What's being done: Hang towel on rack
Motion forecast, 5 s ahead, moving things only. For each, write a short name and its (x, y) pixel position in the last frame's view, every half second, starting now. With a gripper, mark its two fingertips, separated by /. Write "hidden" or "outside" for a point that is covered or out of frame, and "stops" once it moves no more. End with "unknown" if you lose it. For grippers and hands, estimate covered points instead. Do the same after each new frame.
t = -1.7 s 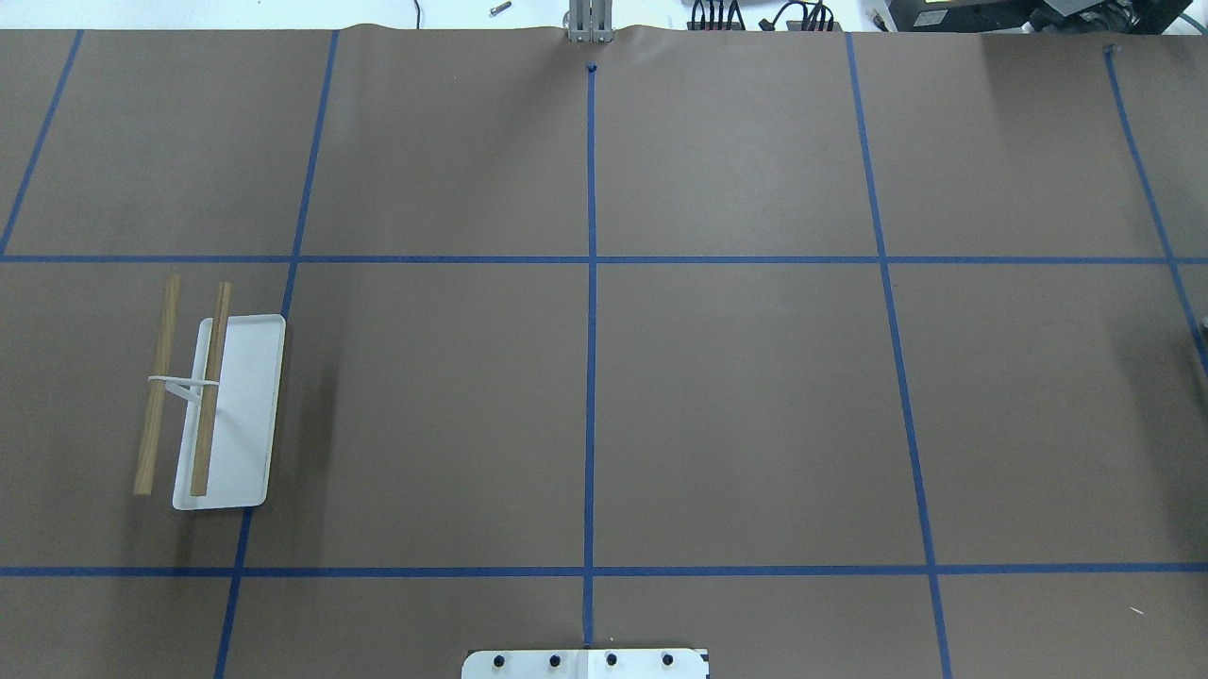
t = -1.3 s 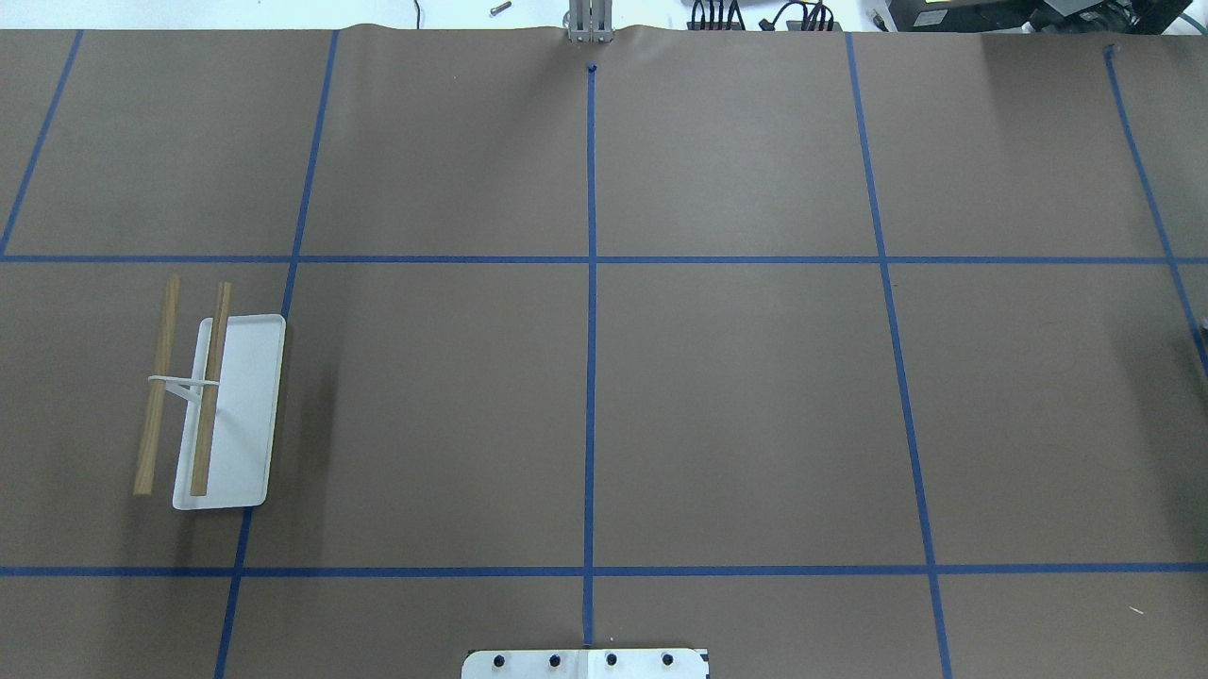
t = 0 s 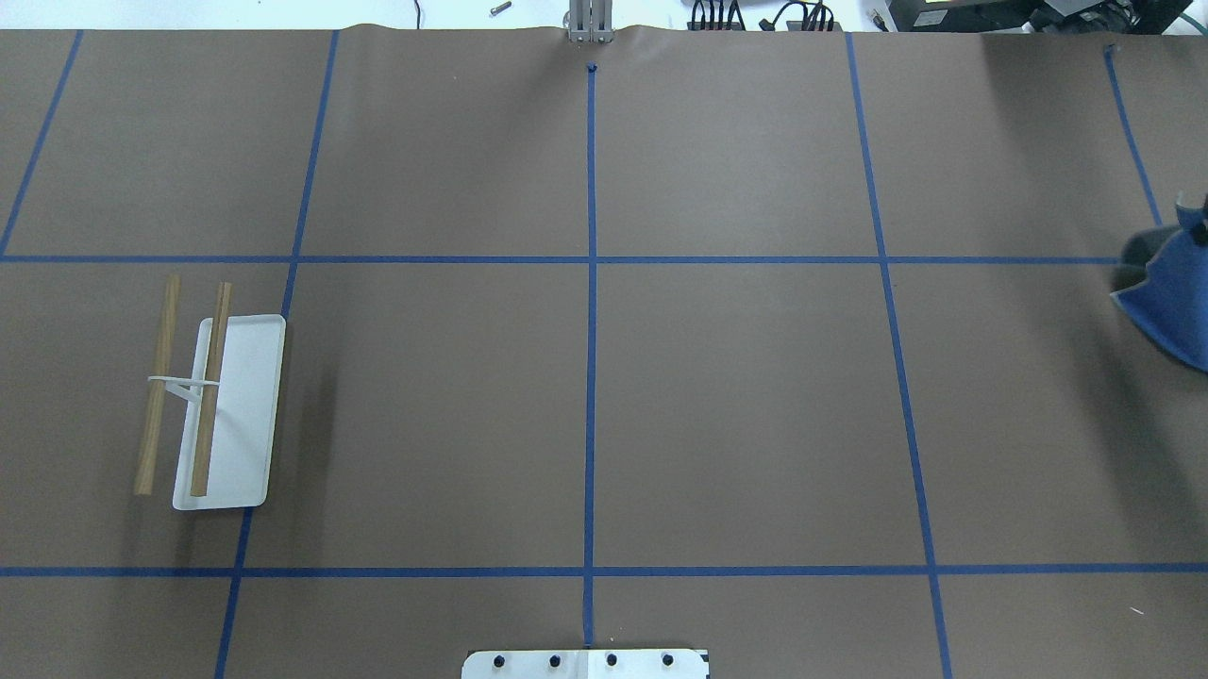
blue and grey towel: (1170, 292) (983, 263) (794, 205) (734, 167) (677, 130) (653, 118) (646, 113) (646, 113) (641, 114) (625, 117) (619, 119)
robot's left gripper: outside outside/(33, 195) (217, 186)/(282, 154) (343, 201)/(394, 136) (436, 210)/(459, 130) (493, 233)/(512, 150) (534, 276)/(552, 194) (537, 242)/(543, 162) (550, 216)/(538, 140) (575, 223)/(558, 144) (579, 223)/(561, 144)
robot's right gripper: outside (1042, 181)/(1043, 181) (863, 110)/(864, 111) (785, 49)/(786, 50) (728, 26)/(728, 28) (692, 7)/(692, 9) (683, 0)/(683, 2) outside/(683, 2) outside/(680, 0) (662, 3)/(662, 5) (654, 8)/(654, 10)

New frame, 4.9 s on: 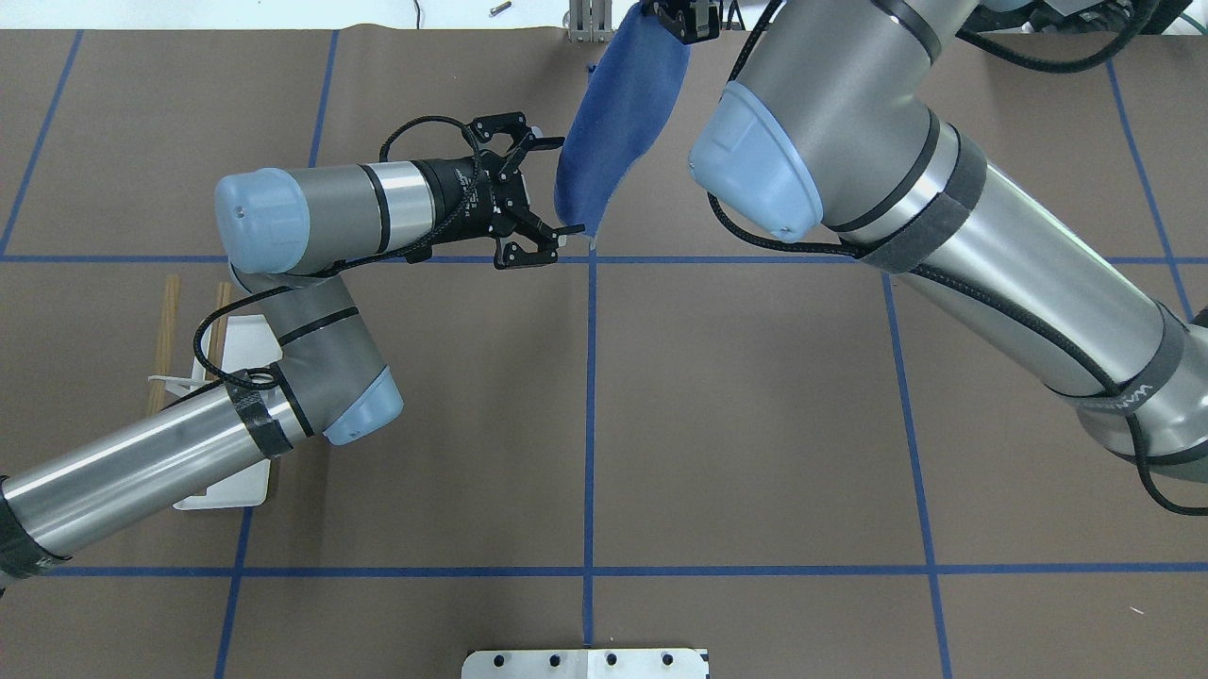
blue and grey towel: (619, 119) (619, 121) (630, 128) (622, 163) (548, 214) (474, 265) (376, 282) (280, 338) (210, 363) (183, 364) (171, 364)
robot's left gripper: (579, 223)/(561, 145) (579, 215)/(560, 142) (578, 174)/(573, 158) (574, 168)/(574, 166) (523, 185)/(523, 183) (445, 217)/(446, 217) (369, 248)/(370, 248) (257, 305)/(258, 306) (161, 318)/(162, 318) (101, 311)/(102, 311) (85, 310)/(86, 310)
robot's right gripper: (654, 8)/(655, 10) (653, 15)/(653, 17) (658, 22)/(659, 25) (677, 13)/(696, 67) (705, 7)/(746, 104) (743, 56)/(800, 135) (793, 109)/(868, 161) (851, 156)/(933, 191) (887, 163)/(973, 192) (898, 155)/(983, 184) (908, 141)/(994, 171)

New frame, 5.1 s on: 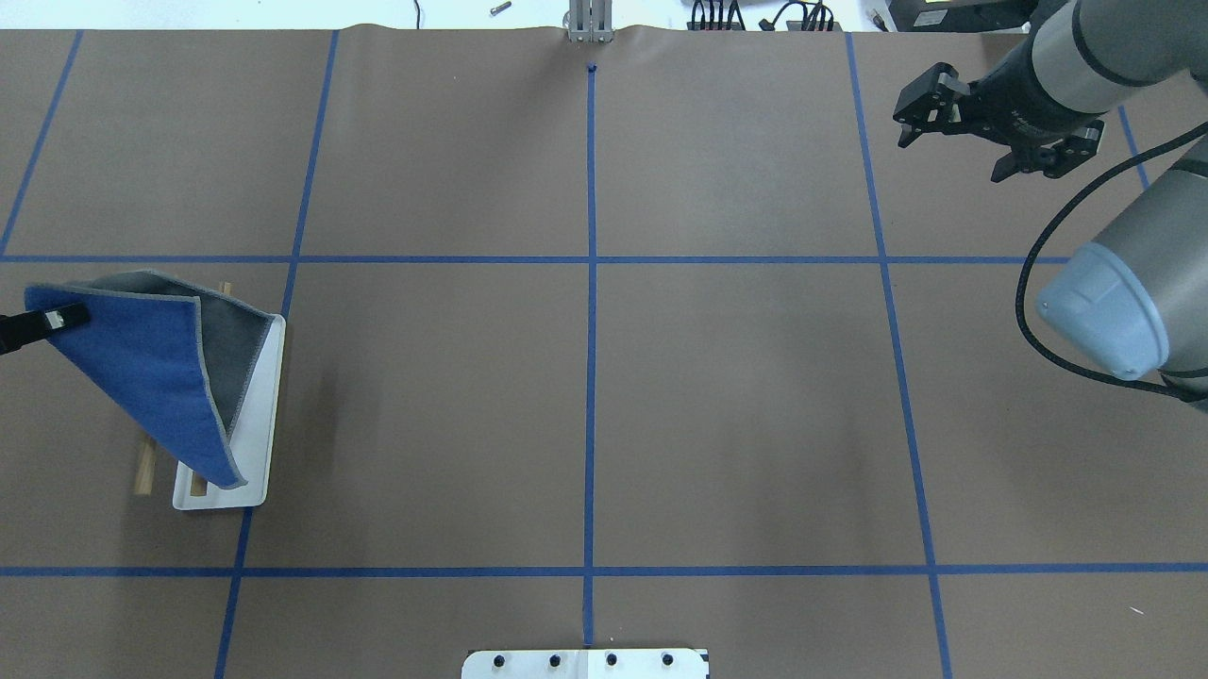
blue and grey towel: (170, 364) (181, 369) (192, 374) stops
robot's left gripper: (82, 311)/(87, 310) (47, 313)/(78, 307) outside/(35, 287) outside outside outside outside outside outside outside outside
robot's right gripper: (909, 140)/(994, 171) (910, 137)/(996, 168) (912, 138)/(998, 170) (924, 144)/(1011, 173) (990, 169)/(1080, 188) (1091, 210)/(1183, 215) outside outside outside outside outside

